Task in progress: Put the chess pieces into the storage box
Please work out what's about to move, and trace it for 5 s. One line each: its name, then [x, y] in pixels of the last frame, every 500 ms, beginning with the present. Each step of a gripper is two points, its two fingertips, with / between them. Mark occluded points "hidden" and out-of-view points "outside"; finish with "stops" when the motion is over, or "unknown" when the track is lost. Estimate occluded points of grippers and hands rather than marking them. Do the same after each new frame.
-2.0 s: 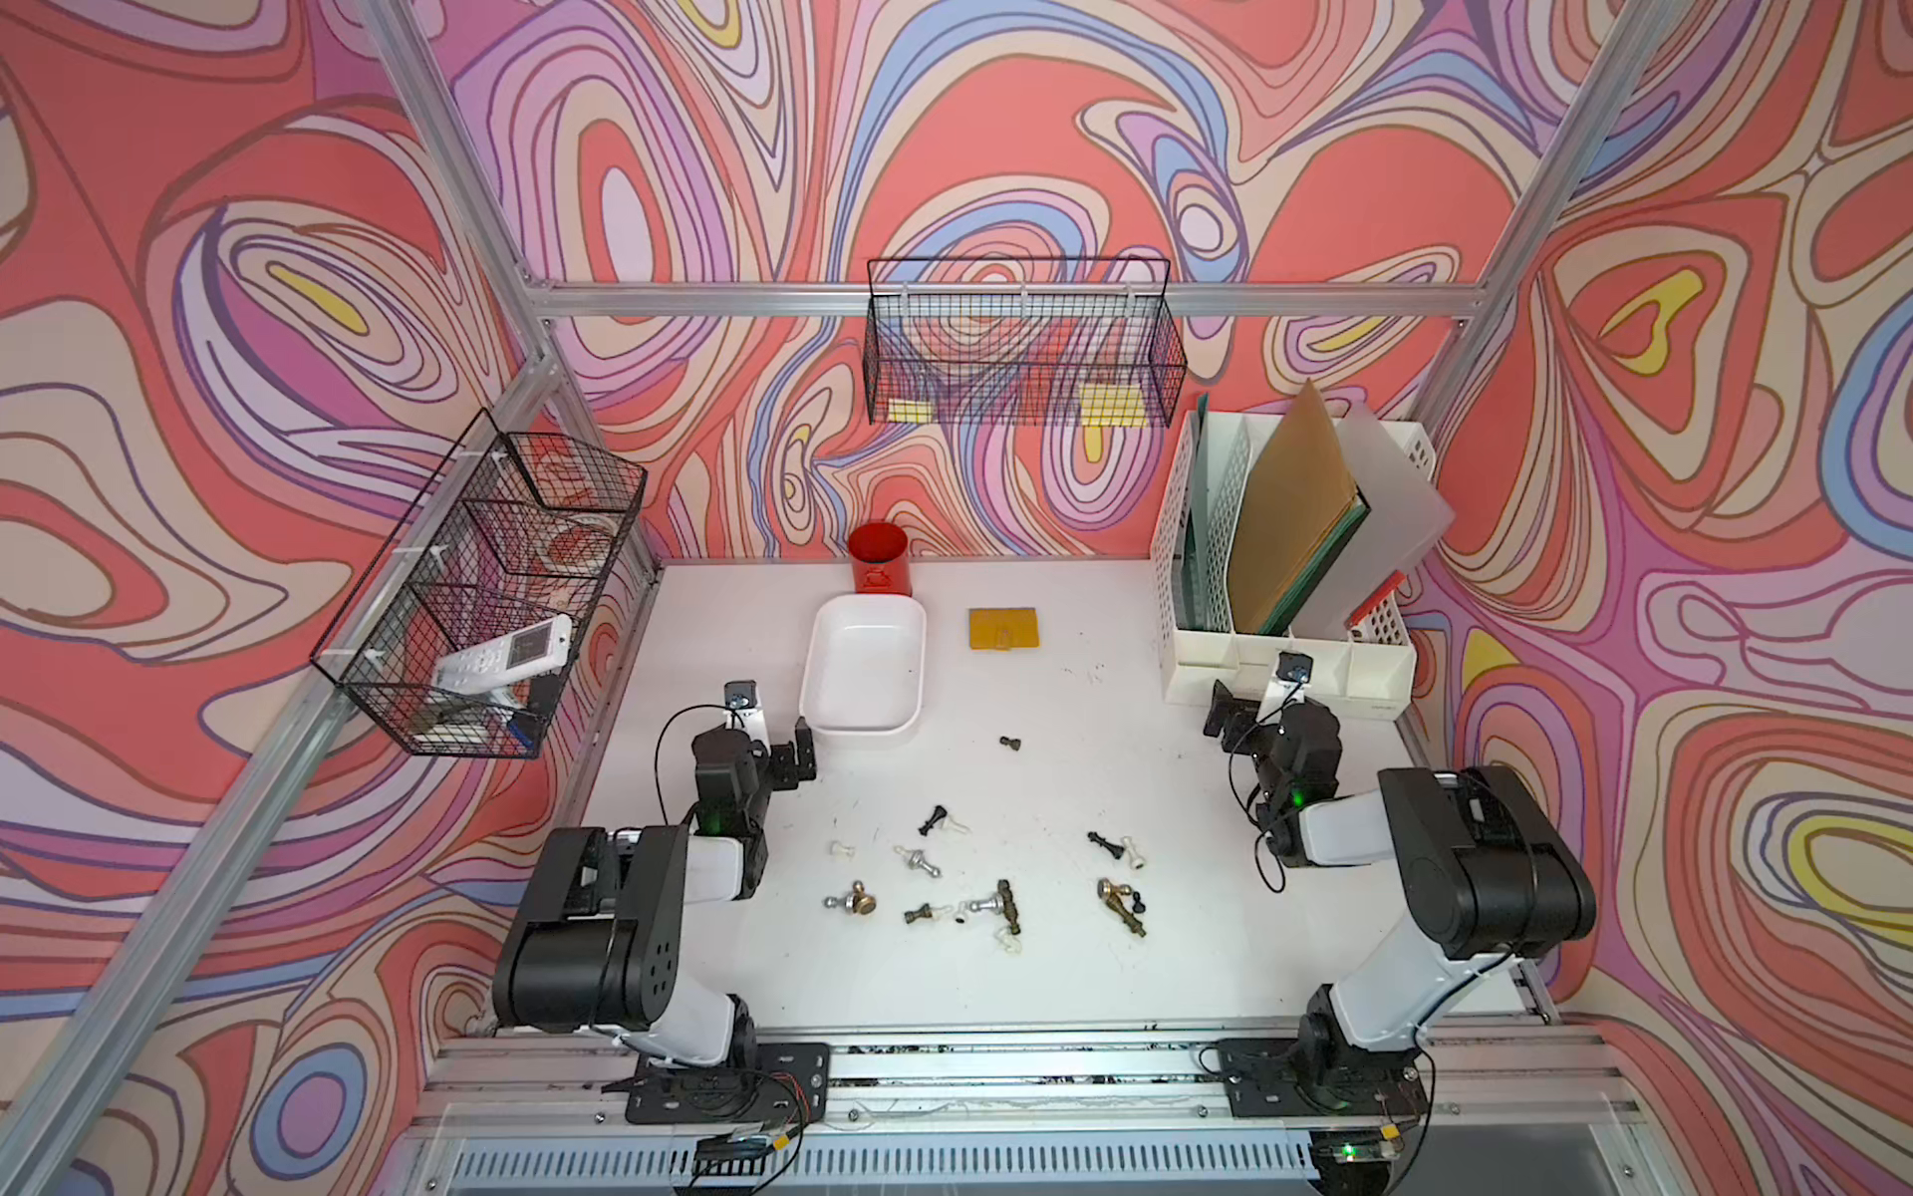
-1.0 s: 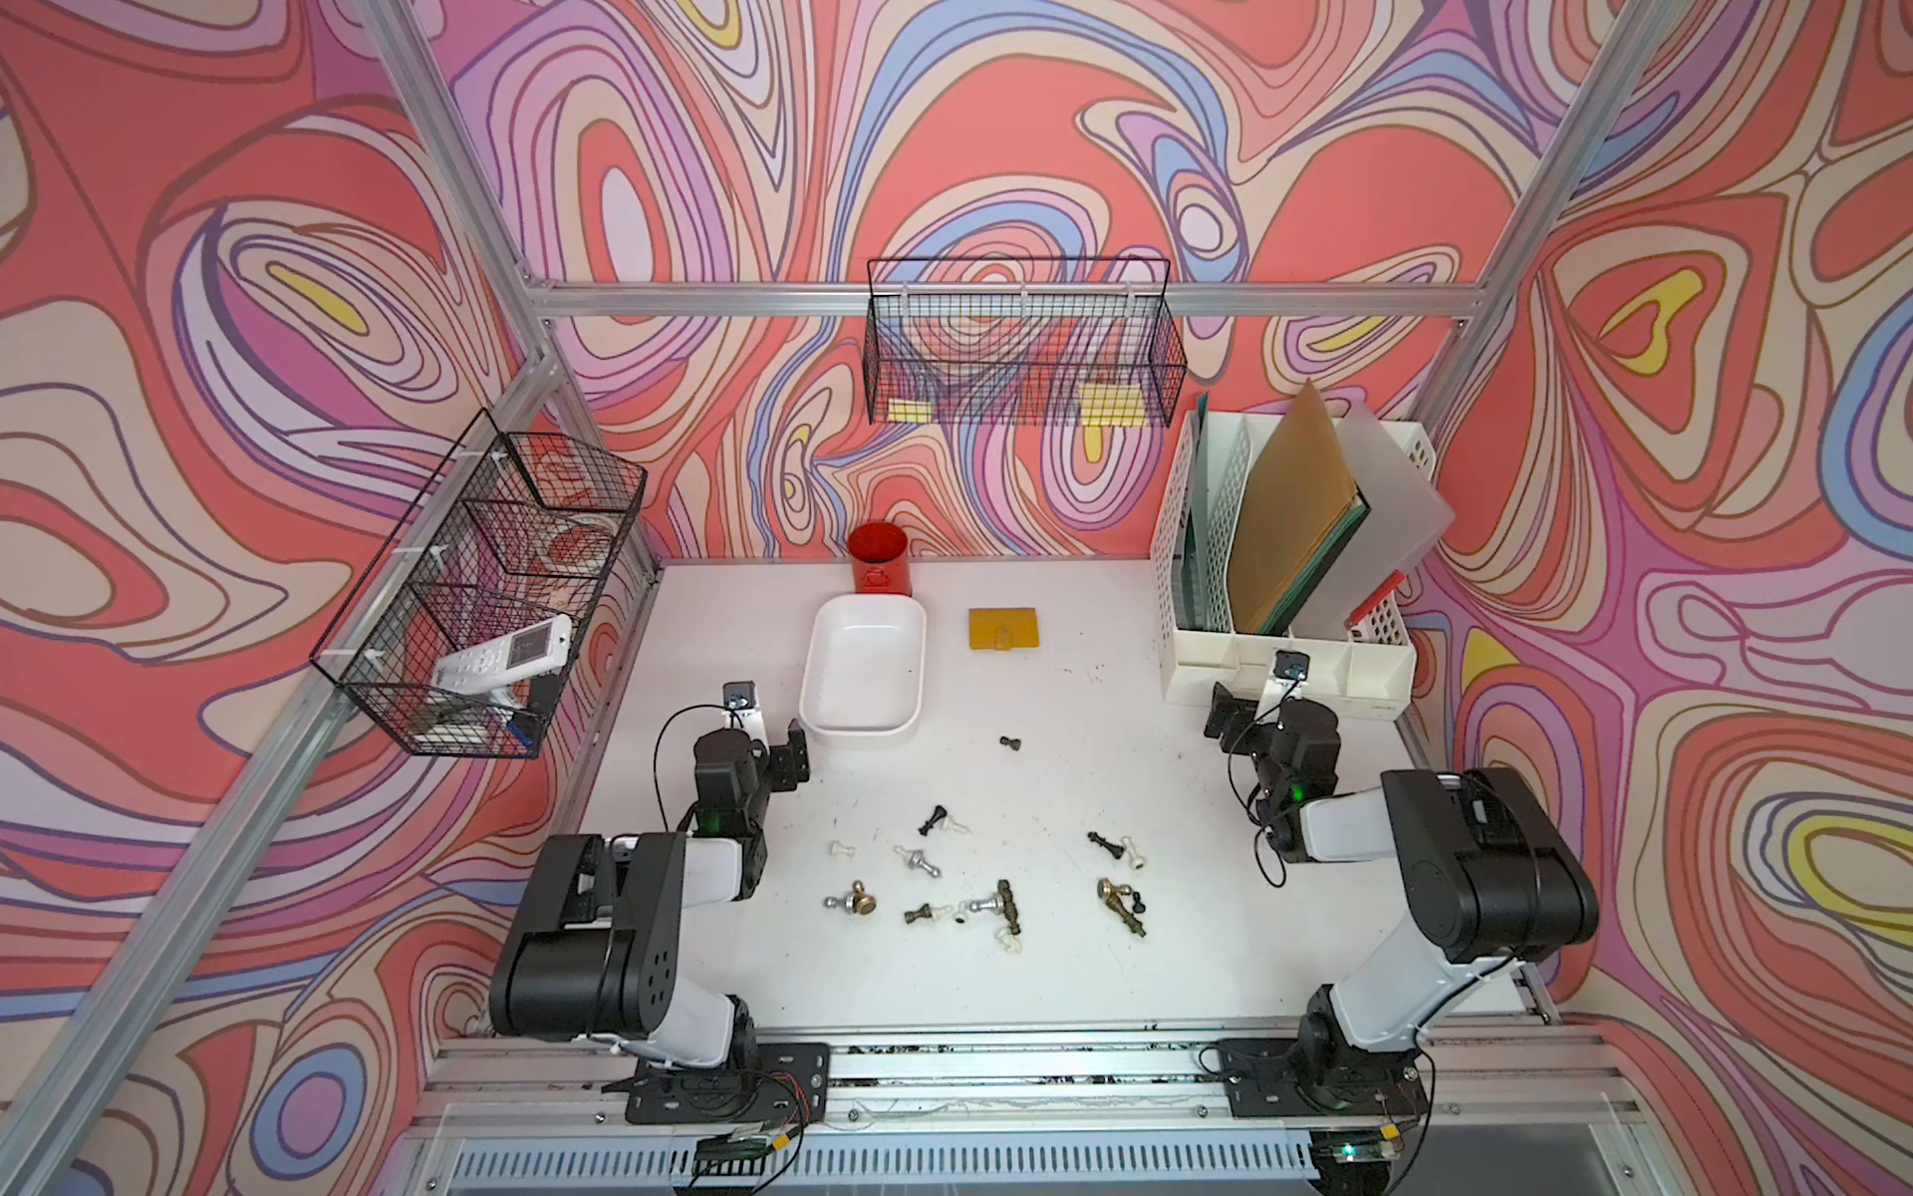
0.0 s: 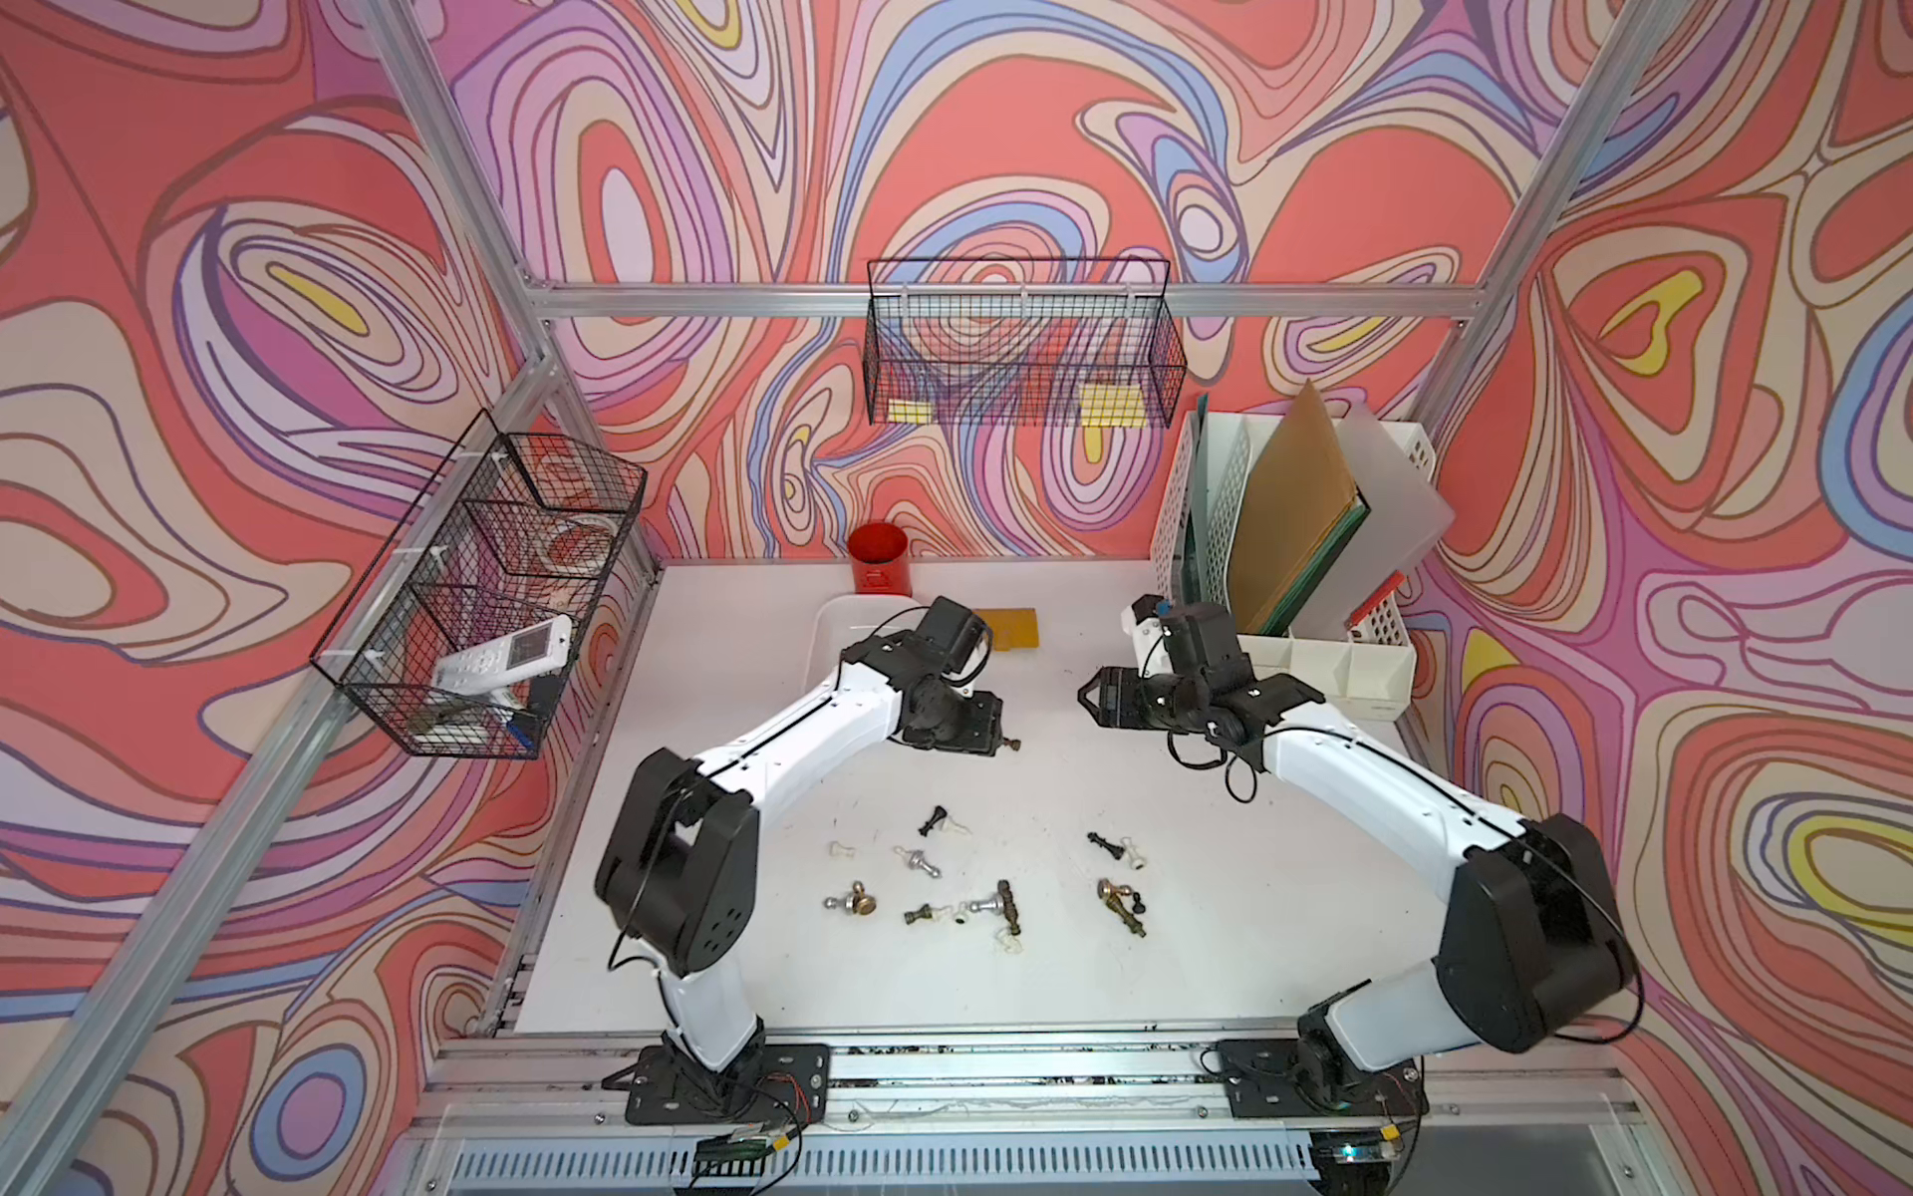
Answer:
robot's left gripper: [961, 738]/[1002, 741] [984, 752]/[1024, 749] [994, 752]/[1030, 748] [1002, 748]/[1029, 748] [1002, 748]/[1029, 753] [1005, 746]/[1032, 754] [1007, 742]/[1032, 751] [1010, 741]/[1029, 749] [1011, 741]/[1028, 748] [1002, 745]/[1019, 752] [973, 687]/[992, 691]
robot's right gripper: [1080, 694]/[1116, 696] [1100, 692]/[1138, 694] [1090, 723]/[1125, 725] stops

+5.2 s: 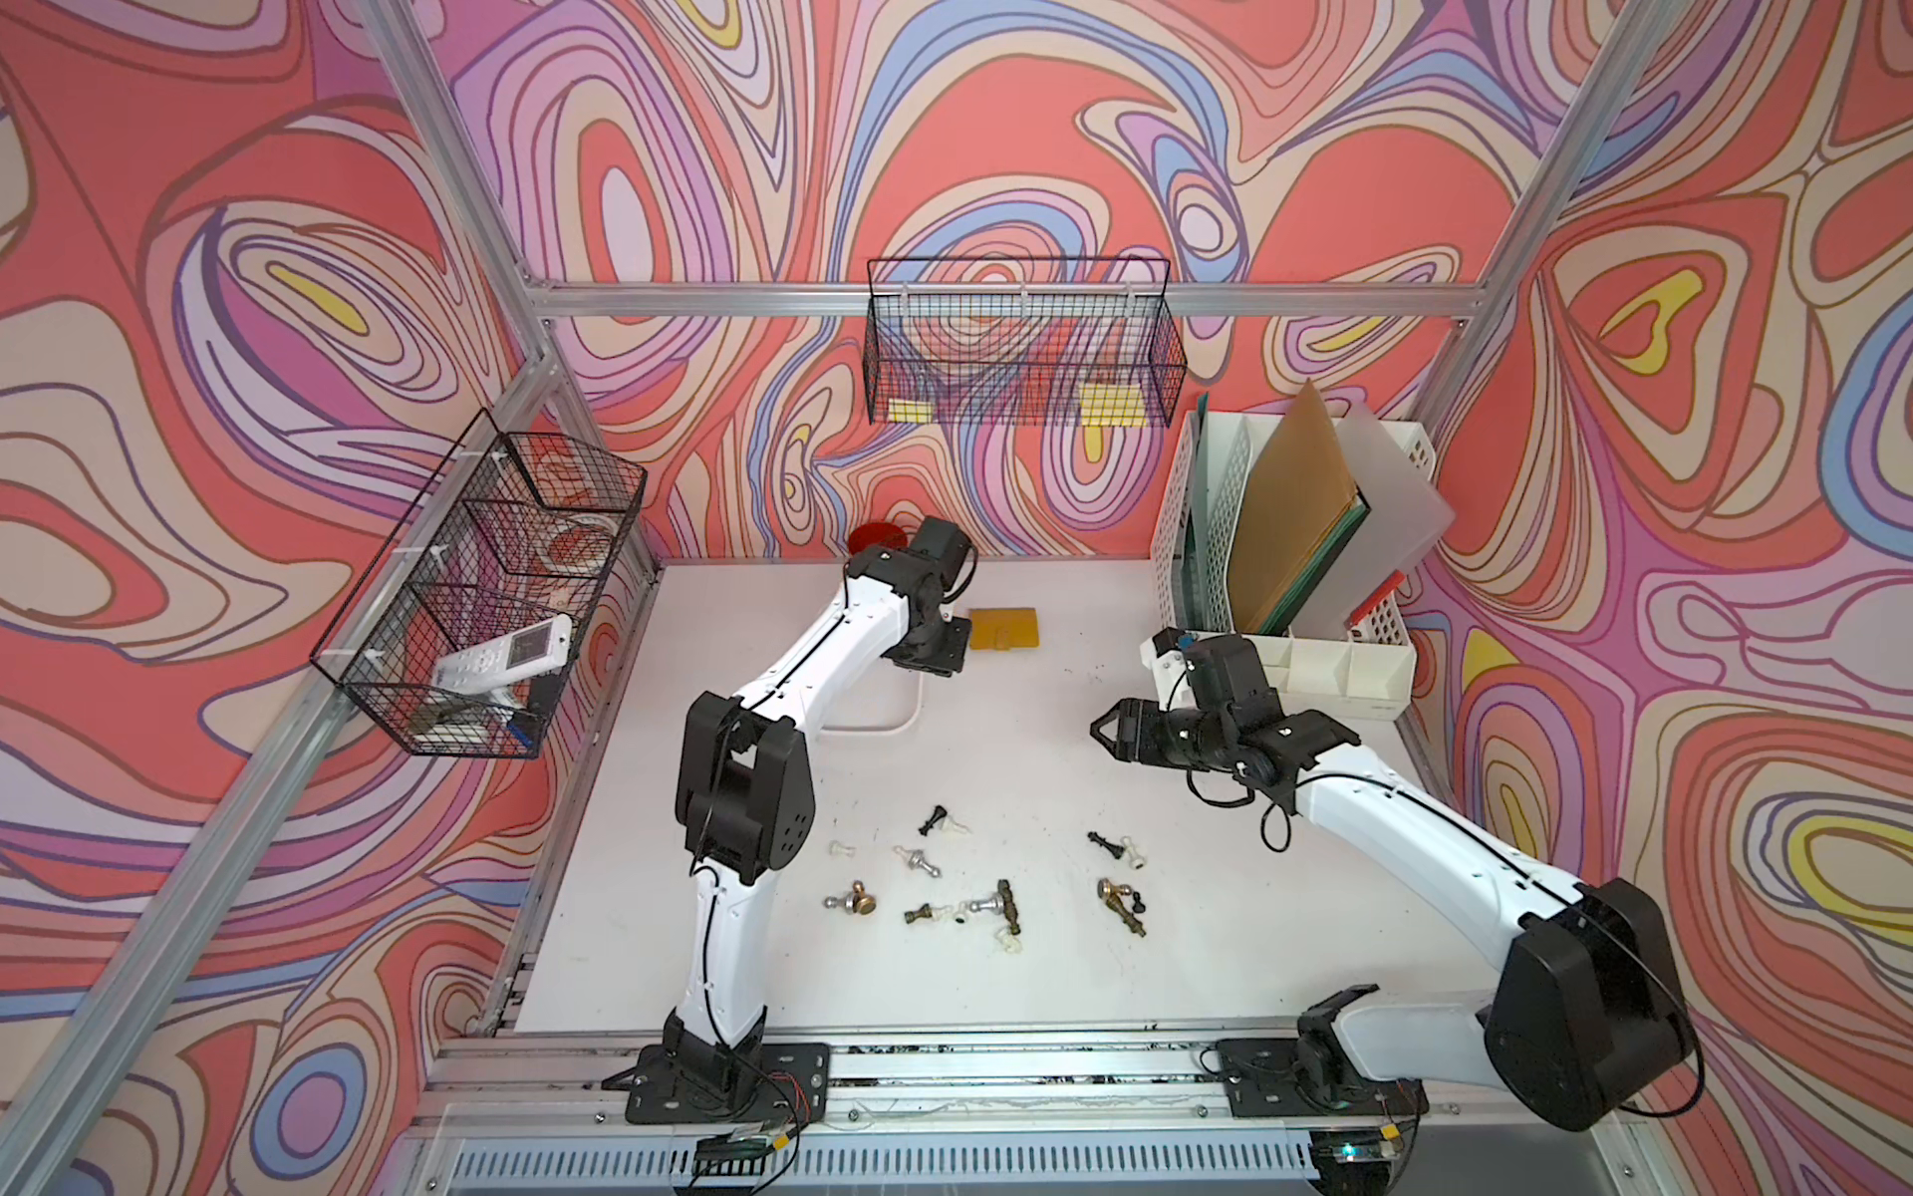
robot's left gripper: [930, 662]/[949, 665] [880, 681]/[898, 683] [872, 692]/[902, 697] [909, 663]/[943, 673] [956, 791]/[989, 813] [951, 899]/[983, 919] [968, 904]/[997, 928] [974, 905]/[997, 931] [989, 914]/[995, 920] [996, 922]/[1002, 928] [994, 908]/[1001, 913]
robot's right gripper: [1093, 729]/[1127, 734] [1092, 730]/[1126, 736] [1093, 725]/[1128, 732] [1100, 725]/[1134, 732] [1150, 746]/[1190, 751] [1138, 805]/[1168, 810] [1122, 822]/[1147, 826] [1109, 839]/[1134, 843] [1059, 875]/[1081, 876] [1031, 889]/[1049, 890] [1026, 905]/[1043, 905]

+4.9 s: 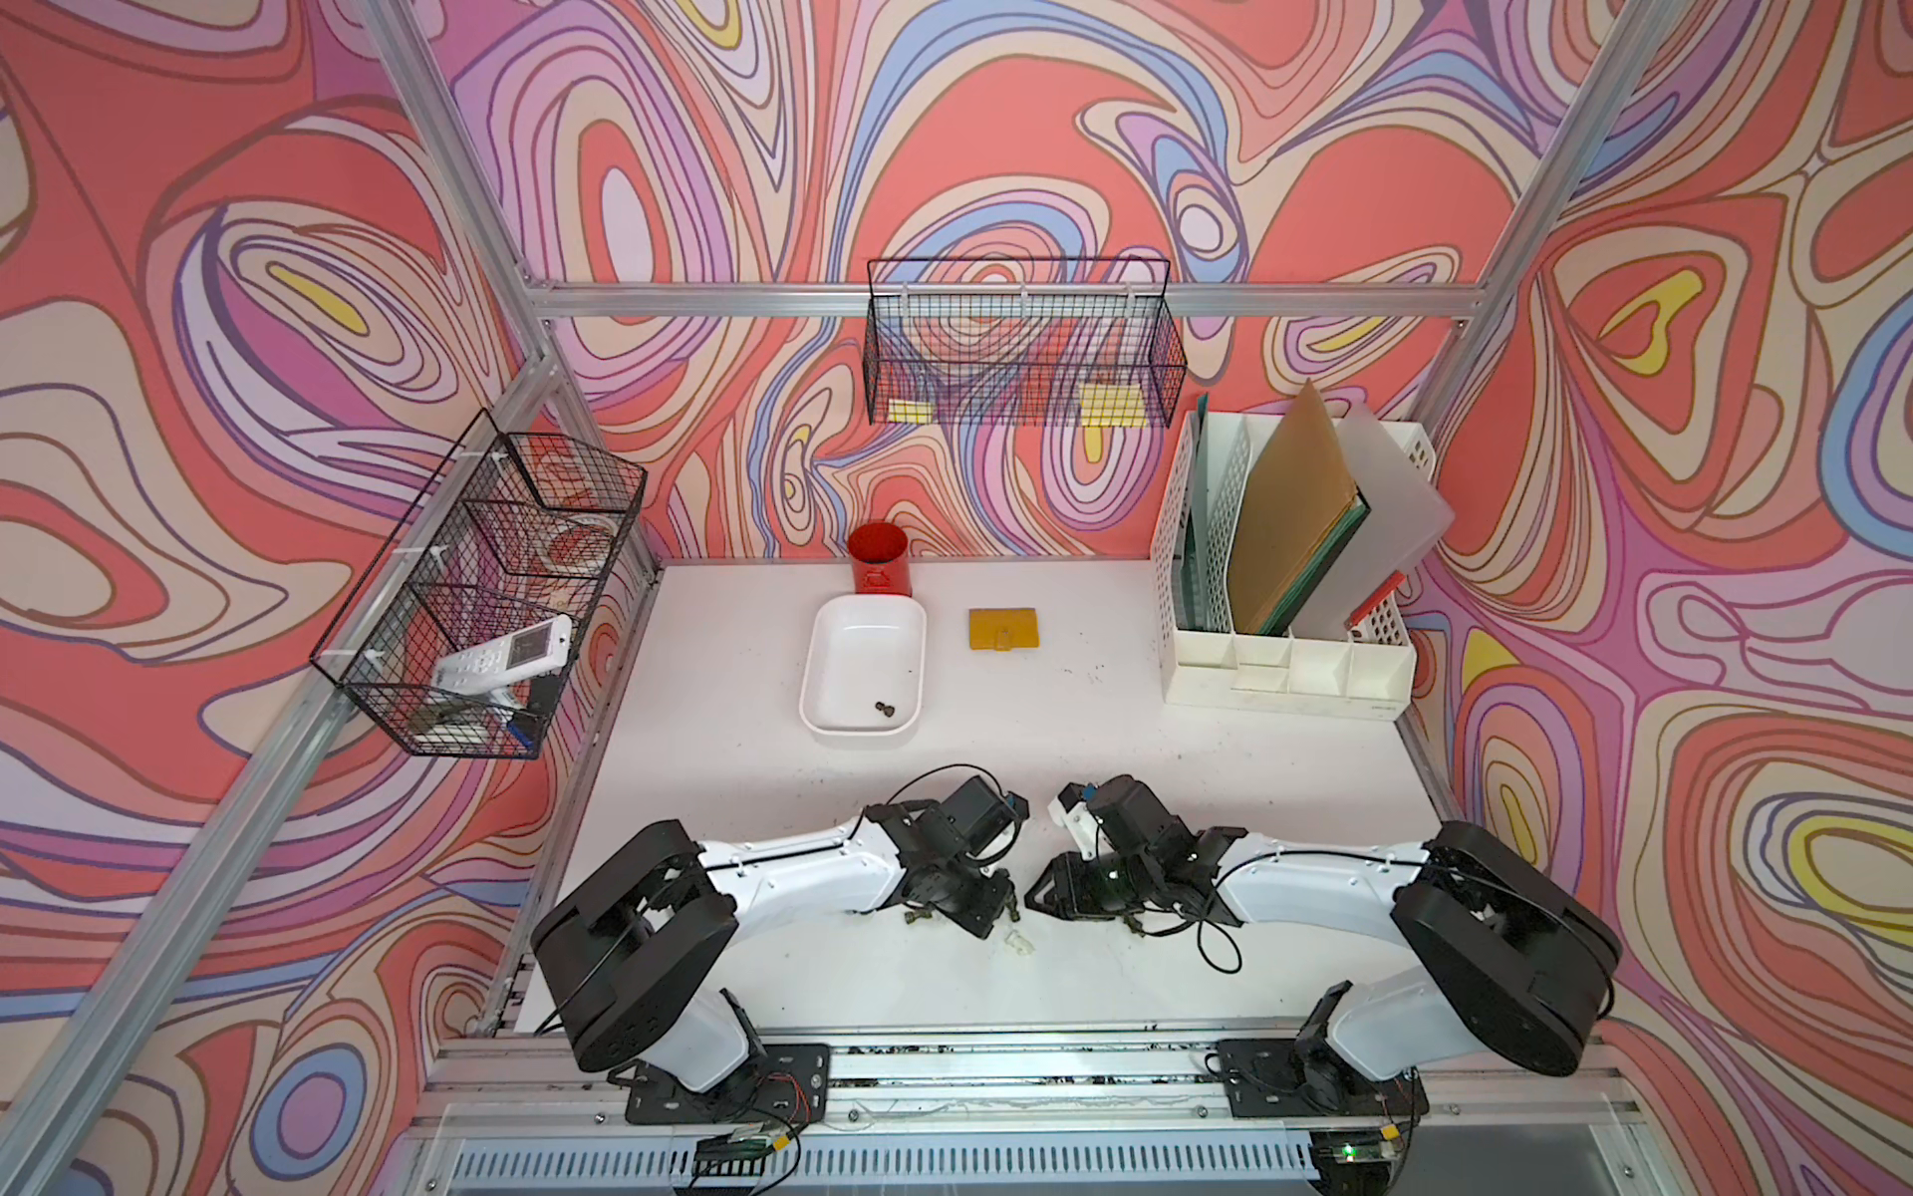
robot's left gripper: [992, 908]/[999, 912] [990, 880]/[997, 883] [949, 696]/[957, 697] [889, 681]/[896, 681] [872, 695]/[895, 696] [934, 811]/[958, 822] [914, 824]/[938, 836] [898, 817]/[922, 830] [887, 807]/[912, 819] [835, 783]/[859, 788] [818, 773]/[843, 773]
robot's right gripper: [1027, 902]/[1044, 903] [1026, 893]/[1043, 894] [1025, 849]/[1044, 849] [1029, 847]/[1049, 847] [1039, 849]/[1061, 849] [1098, 857]/[1125, 852] [1089, 835]/[1111, 826] [1092, 844]/[1107, 838] [1078, 837]/[1085, 834] [995, 740]/[1002, 738] [904, 661]/[910, 659]

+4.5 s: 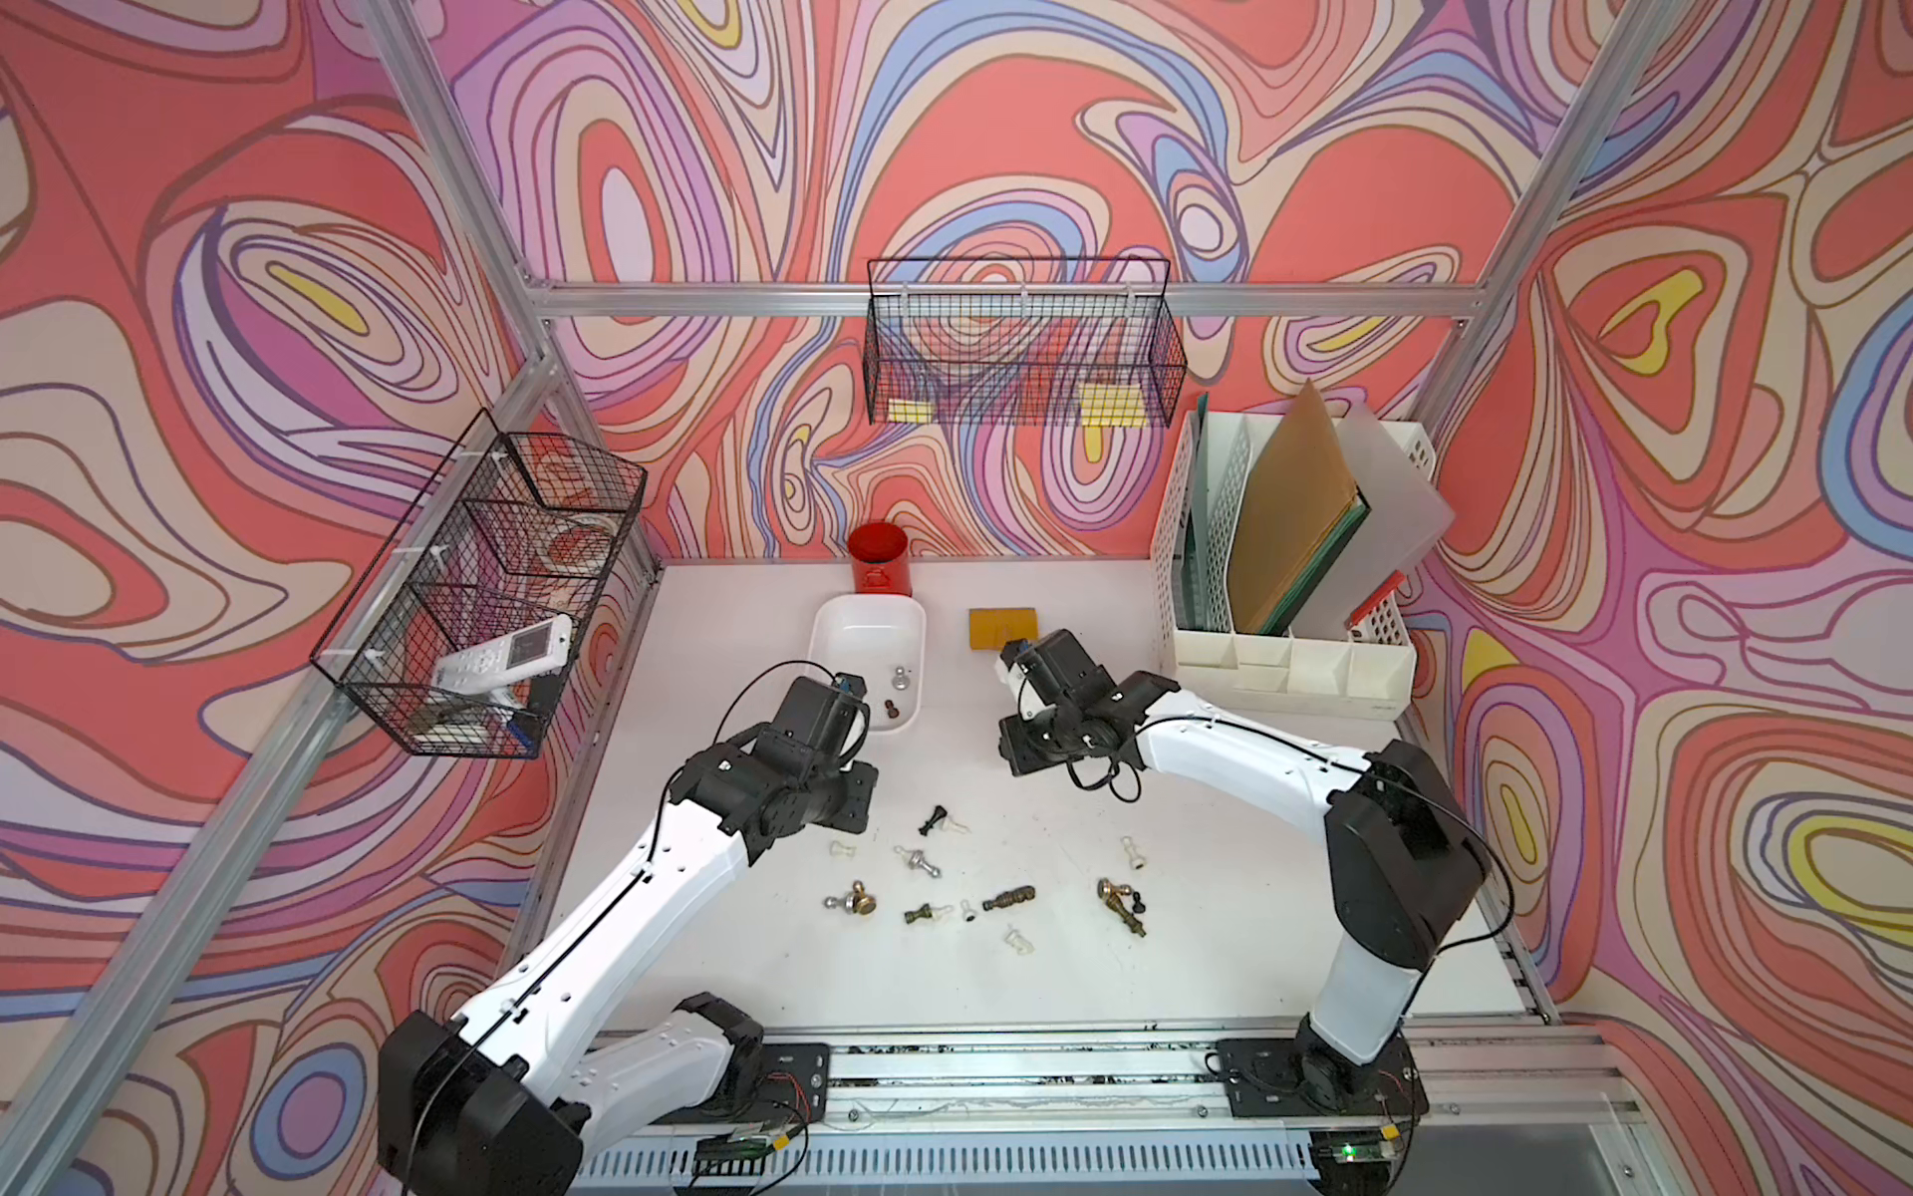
robot's left gripper: [840, 785]/[864, 791] [817, 773]/[842, 773] [820, 781]/[845, 780] [817, 781]/[842, 780] [815, 781]/[841, 780] [884, 797]/[908, 803] [961, 860]/[979, 882] [988, 883]/[1002, 909] [997, 888]/[1008, 910] [1018, 914]/[1025, 943] [1021, 924]/[1018, 953]
robot's right gripper: [1003, 750]/[1010, 748] [908, 663]/[914, 661] [864, 659]/[870, 657] [852, 661]/[859, 657] [850, 640]/[863, 633] [937, 639]/[954, 632] [1033, 704]/[1052, 699] [1063, 699]/[1082, 694] [1075, 712]/[1092, 708] [1099, 811]/[1115, 810] [1124, 773]/[1138, 772]

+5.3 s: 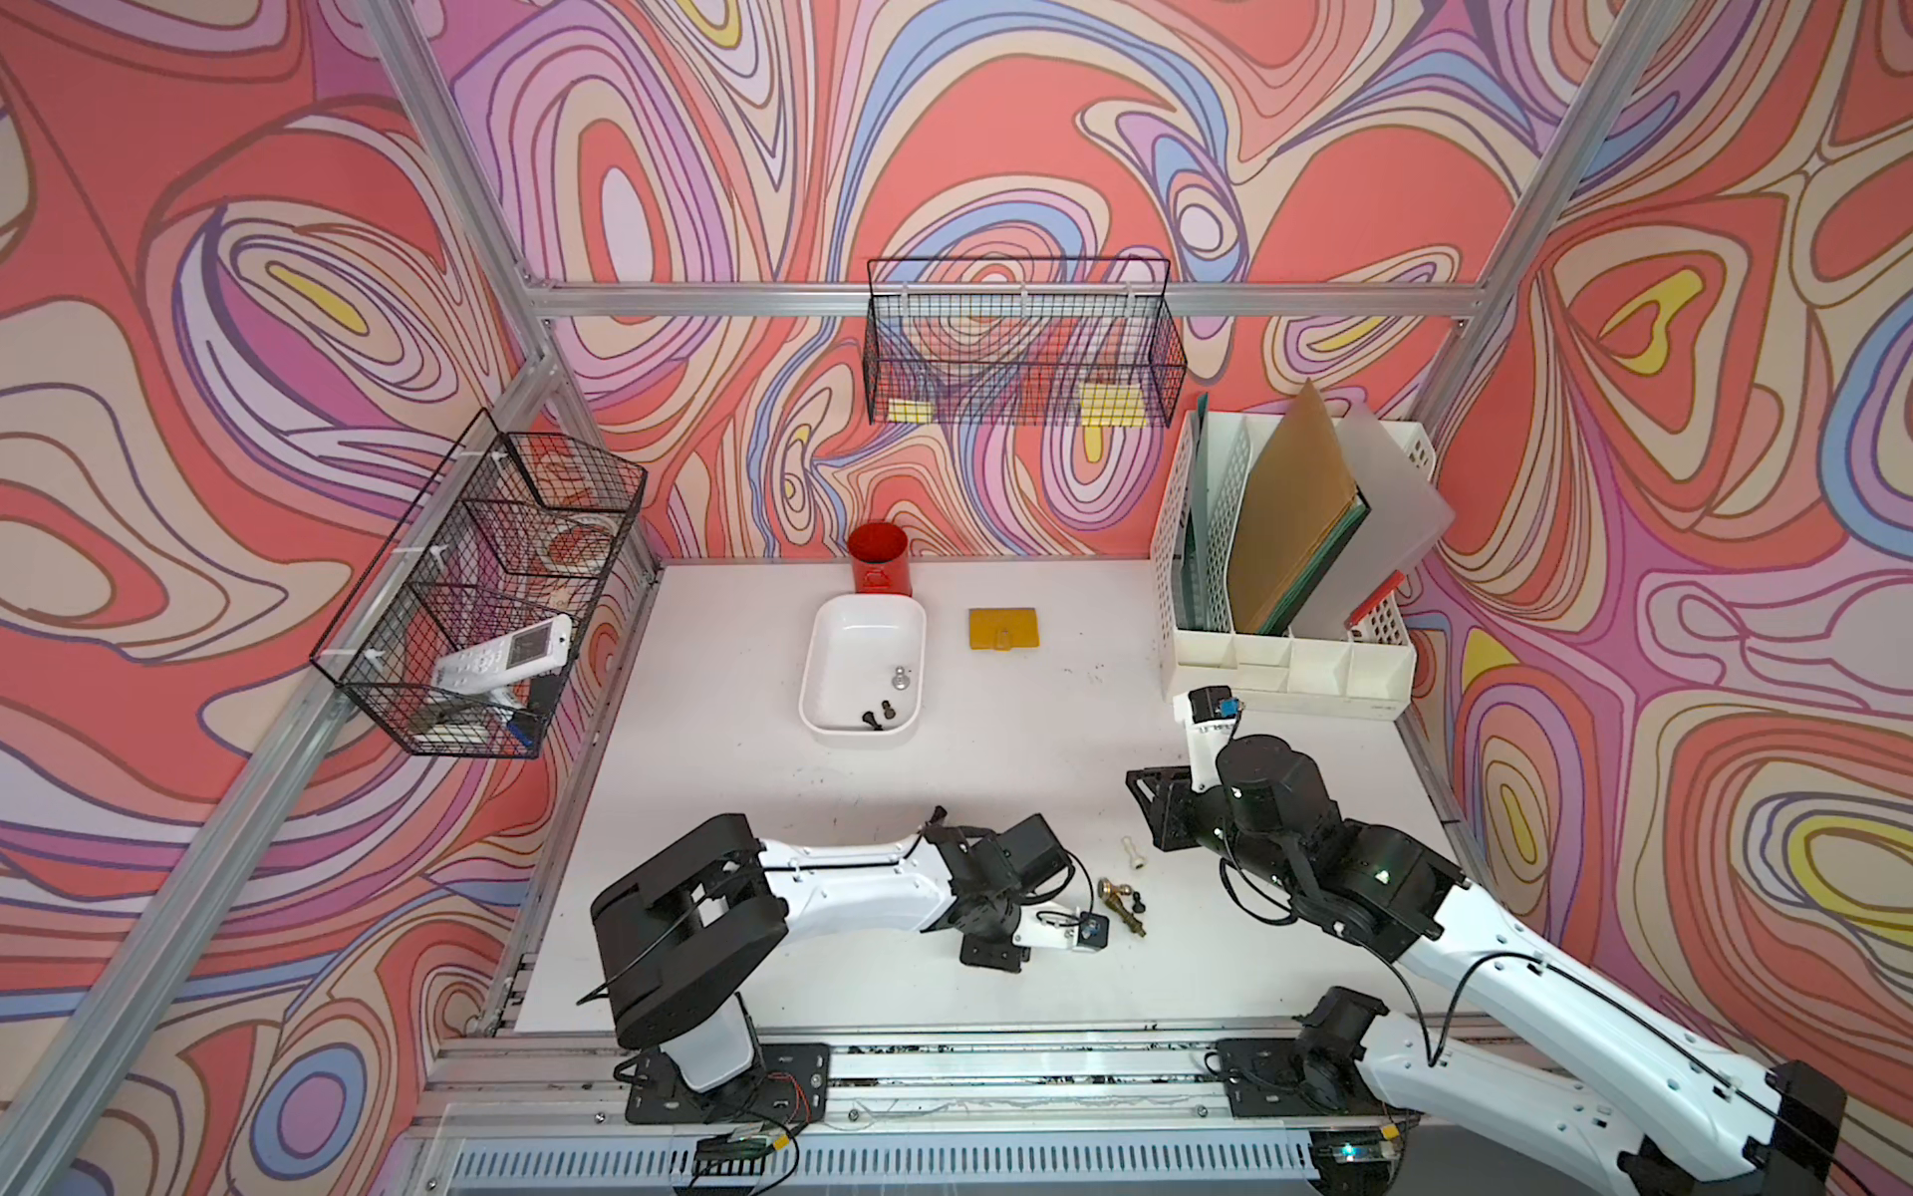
robot's left gripper: [1022, 930]/[1019, 952] [1025, 930]/[1025, 935] [1029, 916]/[1028, 919] [1010, 803]/[1011, 806] [939, 698]/[940, 699] [881, 678]/[883, 679] [869, 662]/[886, 666] [885, 666]/[906, 674] [909, 755]/[929, 772] [901, 773]/[922, 791] [900, 774]/[920, 793]
robot's right gripper: [1128, 777]/[1143, 775] [1129, 781]/[1144, 779] [1126, 775]/[1141, 774] [1115, 774]/[1129, 773] [1075, 777]/[1088, 777] [1065, 785]/[1078, 784] [1071, 777]/[1086, 775] [1115, 810]/[1136, 810] [1123, 828]/[1142, 827] [1114, 840]/[1133, 839] [1115, 846]/[1130, 845]

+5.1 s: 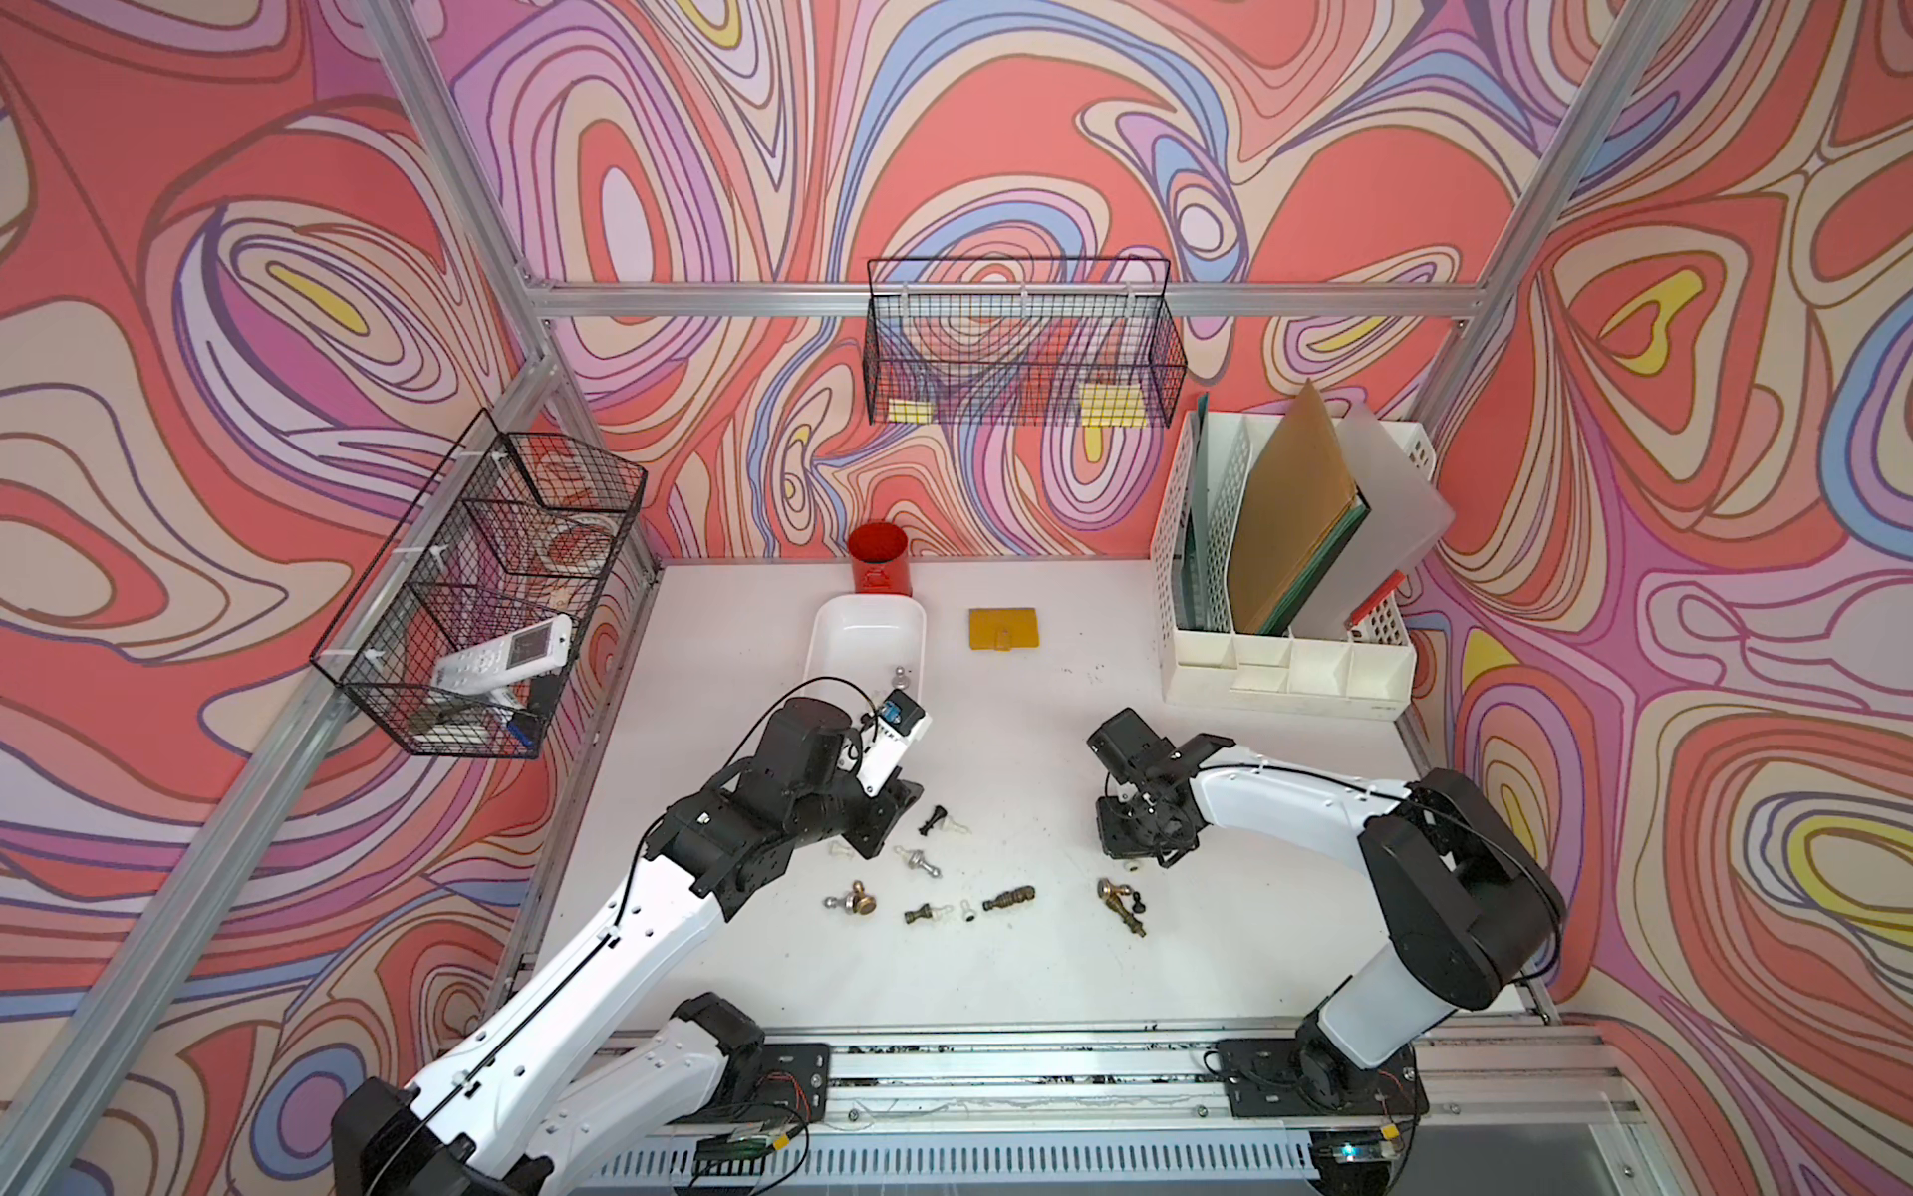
cream chess piece: [1133, 855] hidden hidden hidden hidden hidden [882, 700] stops
robot's left gripper: [900, 774]/[920, 793] [896, 771]/[917, 790] [893, 770]/[915, 788] [884, 764]/[906, 781] [851, 749]/[875, 765] [843, 747]/[868, 762] [843, 748]/[869, 763] [883, 766]/[905, 783] [1030, 850]/[1044, 879] [1087, 871]/[1098, 900] [1106, 871]/[1117, 900]
robot's right gripper: [1118, 846]/[1129, 845] [1115, 848]/[1122, 847] [1104, 813]/[1109, 812] [1044, 724]/[1049, 723] [926, 665]/[930, 664] [865, 666]/[869, 664] [864, 659]/[876, 653] [943, 637]/[959, 632] [1108, 834]/[1117, 834] [1133, 920]/[1147, 922] [1126, 923]/[1142, 926]

